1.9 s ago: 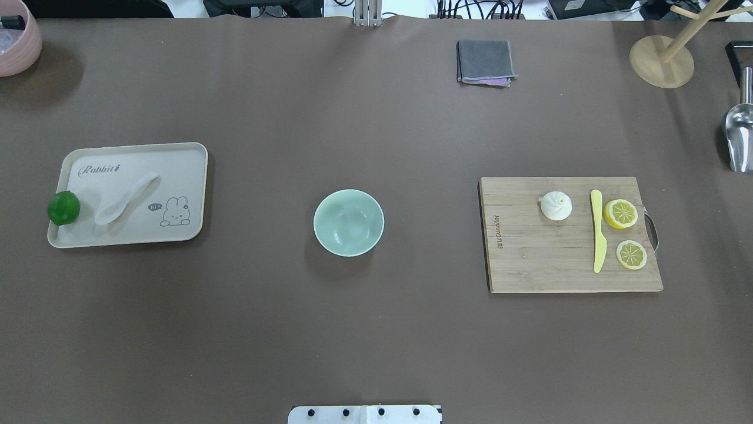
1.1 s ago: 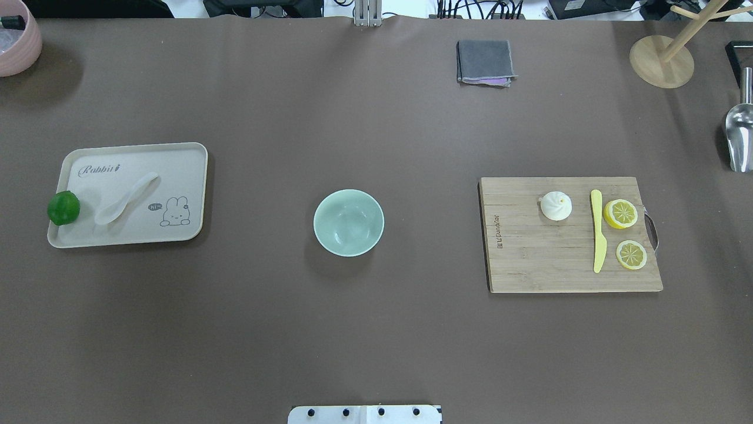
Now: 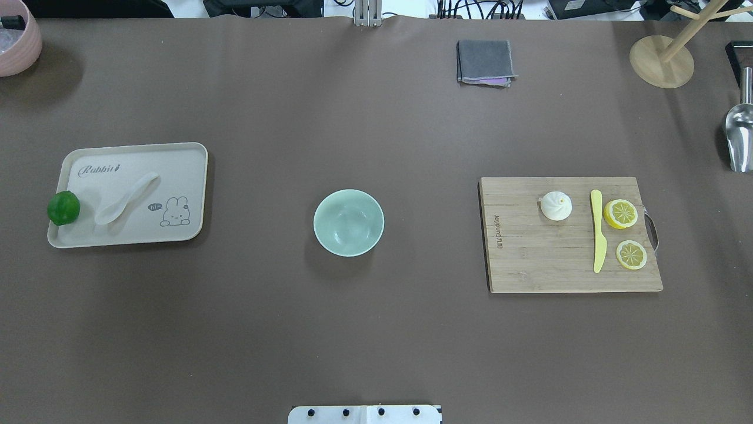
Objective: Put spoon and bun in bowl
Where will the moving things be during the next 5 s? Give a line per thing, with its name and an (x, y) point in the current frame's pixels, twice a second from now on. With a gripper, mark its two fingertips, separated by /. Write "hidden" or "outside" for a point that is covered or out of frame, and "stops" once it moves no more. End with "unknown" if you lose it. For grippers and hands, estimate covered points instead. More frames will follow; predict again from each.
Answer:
white ceramic spoon: (125, 200) (125, 200) (125, 200) (125, 200) (125, 200) (125, 200) (125, 200) (125, 200) (129, 197) (141, 189) (176, 167)
robot's left gripper: outside outside outside/(28, 129) (74, 134)/(103, 153) (115, 159)/(143, 182) (122, 173)/(145, 193) (125, 180)/(146, 198) (126, 183)/(145, 199) (136, 190)/(141, 193) (144, 183)/(149, 186) (184, 144)/(191, 144)
robot's right gripper: outside outside (720, 131)/outside (673, 140)/(711, 140) (656, 145)/(694, 142) (650, 146)/(687, 143) (641, 149)/(678, 146) (637, 148)/(673, 145) (634, 147)/(670, 143) (627, 143)/(664, 140) (592, 142)/(632, 144)

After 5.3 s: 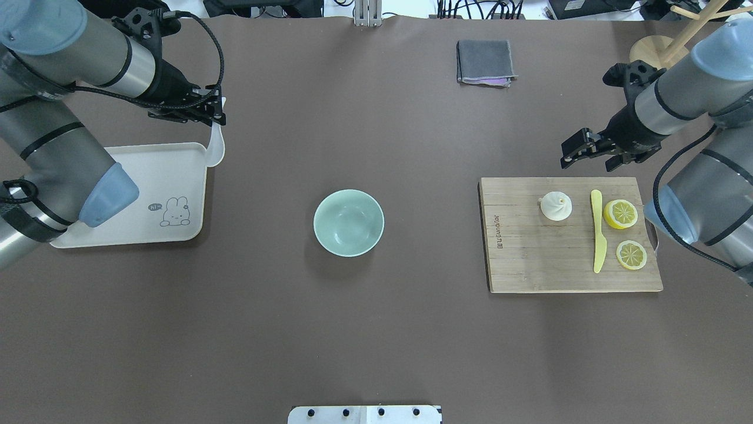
white ceramic spoon: (216, 141) (234, 134) (244, 135) (276, 148) (328, 202) (342, 219) (344, 217) stops
white steamed bun: (555, 205) (555, 205) (553, 203) (538, 193) (508, 175) (495, 167) (489, 166) (477, 167) (433, 175) (394, 200) (354, 224)
robot's left gripper: (217, 122)/(224, 121) (235, 114)/(243, 112) (240, 115)/(247, 113) (270, 126)/(278, 123) (322, 181)/(330, 179) (336, 208)/(344, 206) (337, 205)/(345, 203) (321, 195)/(352, 186) (254, 149)/(299, 146) (182, 122)/(229, 131) (170, 119)/(219, 128)
robot's right gripper: (563, 165)/(604, 167) (539, 201)/(578, 200) (545, 209)/(565, 209) (535, 194)/(546, 194) (506, 175)/(512, 176) (492, 166)/(498, 168) (490, 166)/(496, 168) (479, 166)/(485, 167) (428, 175)/(434, 177) (374, 207)/(380, 209) (350, 225)/(356, 226)

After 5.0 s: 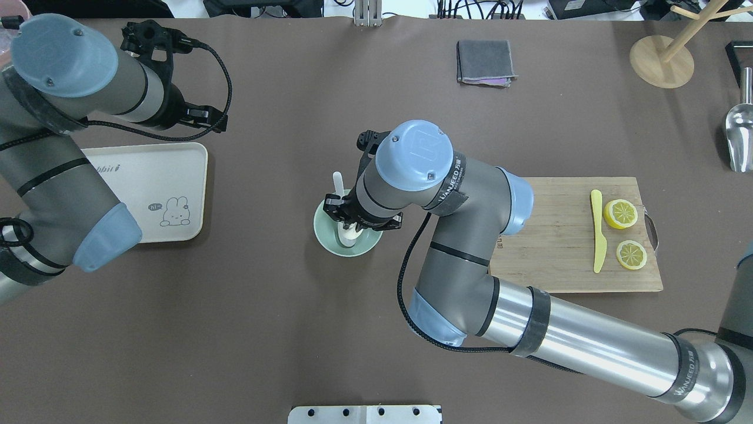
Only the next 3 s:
robot's left gripper: (170, 119)/(219, 127) (171, 119)/(219, 127) (161, 116)/(210, 124) (64, 104)/(115, 116) outside outside outside
robot's right gripper: (348, 224)/(355, 226) (331, 210)/(372, 220) (395, 182)/(445, 187) (538, 164)/(587, 161) (677, 155)/(727, 149) outside outside

